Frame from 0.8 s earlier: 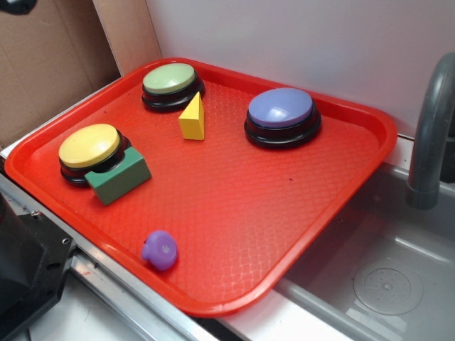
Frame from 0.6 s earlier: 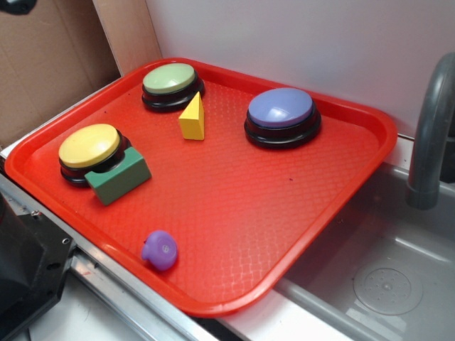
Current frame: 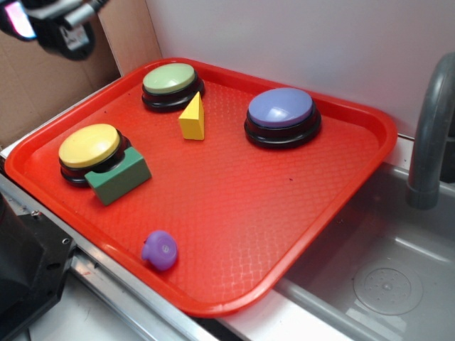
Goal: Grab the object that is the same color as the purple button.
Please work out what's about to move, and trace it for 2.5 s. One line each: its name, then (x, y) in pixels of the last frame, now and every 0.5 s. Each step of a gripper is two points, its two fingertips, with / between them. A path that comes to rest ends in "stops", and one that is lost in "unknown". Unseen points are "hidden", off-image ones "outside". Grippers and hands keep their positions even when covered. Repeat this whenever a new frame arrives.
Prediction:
robot's right gripper: (38, 40)/(77, 52) (111, 130)/(153, 146) (142, 207)/(184, 229) (151, 238)/(194, 264) (151, 252)/(188, 276) (151, 253)/(183, 274)

